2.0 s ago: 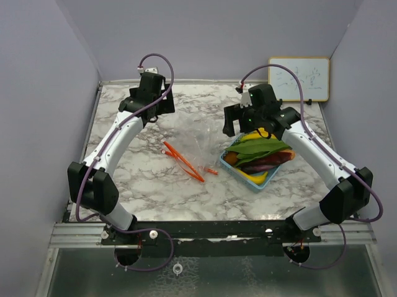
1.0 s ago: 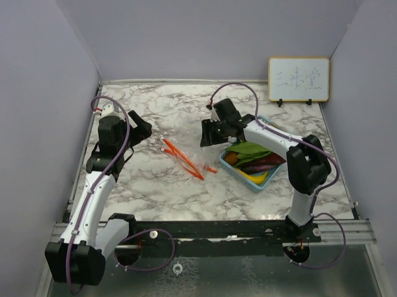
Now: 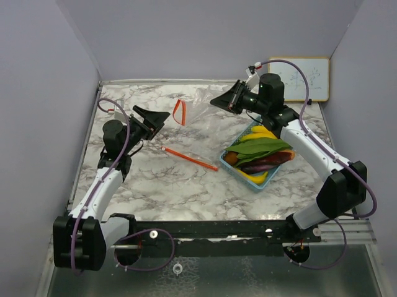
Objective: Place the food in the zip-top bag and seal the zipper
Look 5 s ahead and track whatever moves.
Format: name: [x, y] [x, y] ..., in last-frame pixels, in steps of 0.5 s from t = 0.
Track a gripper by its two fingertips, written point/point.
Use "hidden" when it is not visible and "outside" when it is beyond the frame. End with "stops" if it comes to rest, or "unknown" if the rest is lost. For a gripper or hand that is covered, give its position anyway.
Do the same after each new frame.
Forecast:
clear zip-top bag with orange zipper: [197, 109] [195, 105] [195, 109] [186, 112] [191, 123] [195, 126] [191, 123] [182, 122] [183, 123] [192, 126] [195, 127]
robot's left gripper: [164, 122]/[169, 113] [170, 117]/[172, 109] [187, 118]/[187, 118] [169, 100]/[169, 100] [182, 123]/[182, 123] [186, 118]/[186, 118] [186, 117]/[186, 117] [148, 101]/[148, 101] [173, 123]/[173, 123] [179, 121]/[179, 121] [181, 121]/[181, 121]
robot's right gripper: [211, 102]/[212, 102] [210, 100]/[210, 101] [213, 105]/[213, 105] [229, 103]/[242, 103] [193, 113]/[206, 109] [188, 116]/[199, 113] [195, 109]/[196, 109] [199, 119]/[200, 119] [198, 125]/[209, 124] [242, 117]/[263, 122] [277, 130]/[296, 140]

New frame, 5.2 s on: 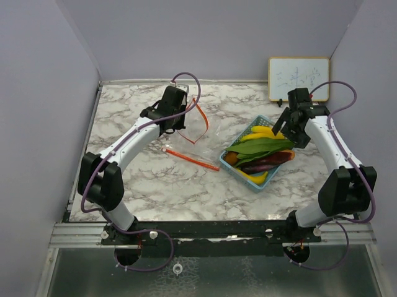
clear zip-top bag with orange zipper: [195, 128] [194, 131] [193, 132] [195, 132] [199, 129] [202, 126] [203, 127] [202, 130] stops
green leafy vegetable: [259, 148] [258, 150] [259, 154] [252, 139] [240, 119] [224, 105] [212, 106] [211, 119] [212, 125] [214, 114] [213, 113]
robot's left gripper: [180, 124]/[180, 124] [180, 124]/[180, 124] [180, 127]/[180, 127] [181, 126]/[181, 126] [192, 122]/[192, 122] [197, 123]/[197, 123] [199, 123]/[199, 123] [201, 123]/[201, 123] [203, 119]/[203, 119] [205, 121]/[205, 121] [205, 123]/[205, 123]
robot's right gripper: [278, 135]/[296, 146] [277, 137]/[291, 148] [281, 139]/[285, 142] [274, 105]/[278, 108] [250, 80]/[251, 82] [225, 67]/[225, 68] [219, 69]/[220, 71] [220, 72]/[224, 75] [213, 95]/[219, 95] [213, 65]/[220, 66] [218, 91]/[224, 92]

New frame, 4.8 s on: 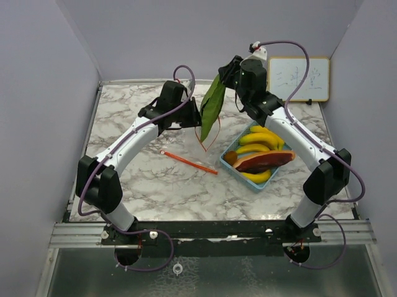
clear zip-top bag with orange zipper: [202, 131] [205, 129] [207, 129] [208, 128] [210, 126] [208, 113] [203, 111] [195, 124] [191, 133] stops
green leafy vegetable: [212, 106] [213, 123] [210, 133] [209, 130] [209, 126] [211, 113] [203, 110] [189, 126] [180, 137] [181, 138] [183, 139]
robot's left gripper: [205, 123]/[205, 123] [208, 117]/[208, 117] [210, 108]/[210, 108] [210, 114]/[210, 114] [210, 113]/[210, 113] [204, 111]/[204, 111] [174, 99]/[174, 99] [184, 113]/[184, 113] [189, 113]/[189, 113] [192, 113]/[192, 113] [194, 116]/[194, 116]
robot's right gripper: [220, 69]/[225, 71] [212, 98]/[218, 98] [210, 102]/[215, 101] [210, 92]/[227, 90] [229, 107]/[241, 108] [225, 112]/[226, 112] [222, 97]/[223, 97] [222, 112]/[238, 114] [259, 149]/[281, 157] [280, 153]/[299, 166] [277, 151]/[290, 164]

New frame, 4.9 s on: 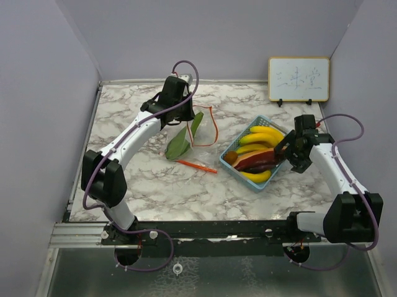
clear zip-top bag with orange zipper: [192, 134] [193, 135] [193, 135] [192, 135] [192, 134] [191, 135] [191, 135] [190, 138] [189, 143] stops
green leafy vegetable: [182, 139] [184, 139] [184, 139] [183, 139] [182, 139] [182, 139] [182, 140] [182, 142] [183, 146] stops
dark red and orange meat slab: [261, 159] [261, 158] [261, 157] [259, 152] [258, 146] [258, 150] [260, 155] [259, 156] [259, 157] [260, 160] [257, 139]
single yellow banana: [256, 176] [256, 176] [256, 176] [257, 176] [258, 175] [259, 175] [259, 175] [259, 175] [259, 175] [264, 176] [266, 176]
purple eggplant: [259, 168] [259, 168] [259, 168] [260, 167] [261, 165] [261, 165] [261, 165] [261, 165] [261, 166] [265, 166] [267, 166]
round brown kiwi: [231, 158] [231, 158] [231, 158] [232, 158] [233, 158] [233, 158] [233, 158] [233, 158] [233, 158] [239, 162] [241, 164]
robot's left gripper: [194, 116]/[194, 116] [194, 117]/[194, 117] [195, 117]/[195, 117] [195, 117]/[195, 117] [195, 116]/[195, 116] [194, 117]/[194, 117] [194, 117]/[194, 117] [193, 117]/[193, 117] [192, 125]/[192, 125] [192, 129]/[192, 129] [192, 129]/[192, 129]
robot's right gripper: [277, 154]/[293, 168] [280, 146]/[291, 155] [283, 147]/[290, 152] [287, 136]/[288, 137] [276, 114]/[284, 118] [267, 131]/[282, 138] [268, 139]/[284, 147] [244, 146]/[261, 153] [241, 149]/[257, 160] [250, 155]/[252, 157] [254, 143]/[255, 144]

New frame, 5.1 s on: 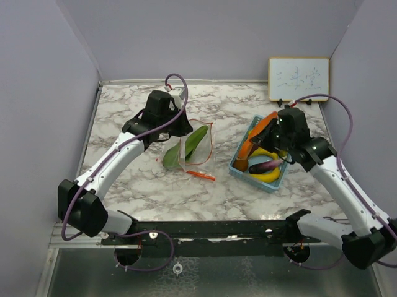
clear zip-top bag with orange zipper: [189, 146] [190, 144] [192, 141] [193, 138] [195, 138] [192, 138] [187, 138] [189, 141] [188, 140] [189, 137] [192, 140]
green leafy vegetable: [184, 148] [185, 147] [187, 143] [189, 139] [191, 141] [185, 141] [178, 139] [182, 143] [179, 141] [179, 141] [189, 141]
dark red and orange meat slab: [257, 135] [228, 120] [221, 131] [215, 142] [210, 145] [209, 143] [205, 150] [208, 155] [207, 154] [205, 137] [202, 146]
robot's left gripper: [193, 129]/[193, 129] [195, 126]/[195, 126] [197, 121]/[197, 121] [196, 119]/[196, 119] [195, 119]/[195, 119] [195, 121]/[195, 121] [194, 122]/[194, 122] [195, 124]/[195, 124] [195, 123]/[195, 123] [195, 126]/[195, 126] [196, 122]/[196, 122]
robot's right gripper: [252, 140]/[254, 140] [231, 132]/[232, 132] [227, 145]/[227, 145] [223, 150]/[223, 150] [218, 143]/[218, 144] [218, 142]/[218, 144] [221, 124]/[233, 131] [217, 151]/[231, 154] [210, 160]/[219, 161] [212, 144]/[213, 144] [210, 154]/[211, 154]

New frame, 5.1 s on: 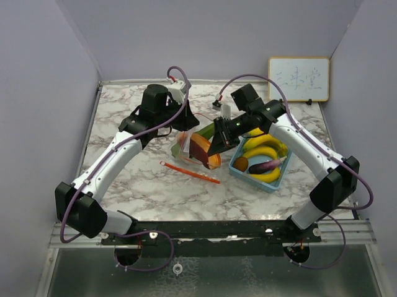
clear zip-top bag with orange zipper: [194, 140] [192, 138] [204, 148] [208, 150] [208, 147] [208, 123] [199, 136] [200, 136] [202, 141] [201, 142] [200, 144]
clear zip-top bag with orange zipper: [198, 154] [198, 154] [199, 150] [200, 148] [200, 145] [214, 135] stops
green leafy vegetable: [192, 140] [182, 132] [199, 158] [205, 165] [206, 162] [213, 133] [194, 151] [198, 150] [200, 157] [199, 158] [198, 160]
dark red and orange meat slab: [201, 149] [200, 138] [206, 146] [208, 147] [207, 145] [211, 119] [194, 135] [195, 135] [196, 141] [196, 143] [195, 145]
robot's left gripper: [199, 122]/[199, 122] [206, 125]/[206, 125] [208, 132]/[208, 132] [208, 128]/[208, 128] [208, 126]/[208, 126] [195, 108]/[195, 108] [198, 128]/[198, 128] [198, 119]/[198, 119] [198, 123]/[198, 123] stops
robot's right gripper: [208, 155]/[210, 155] [203, 136]/[209, 136] [221, 122]/[235, 120] [232, 129]/[248, 128] [226, 138]/[228, 138] [219, 118]/[220, 118] [222, 129]/[242, 129] [239, 162]/[260, 164] [237, 164]/[252, 166] [238, 166]/[249, 168] [231, 132]/[242, 133]

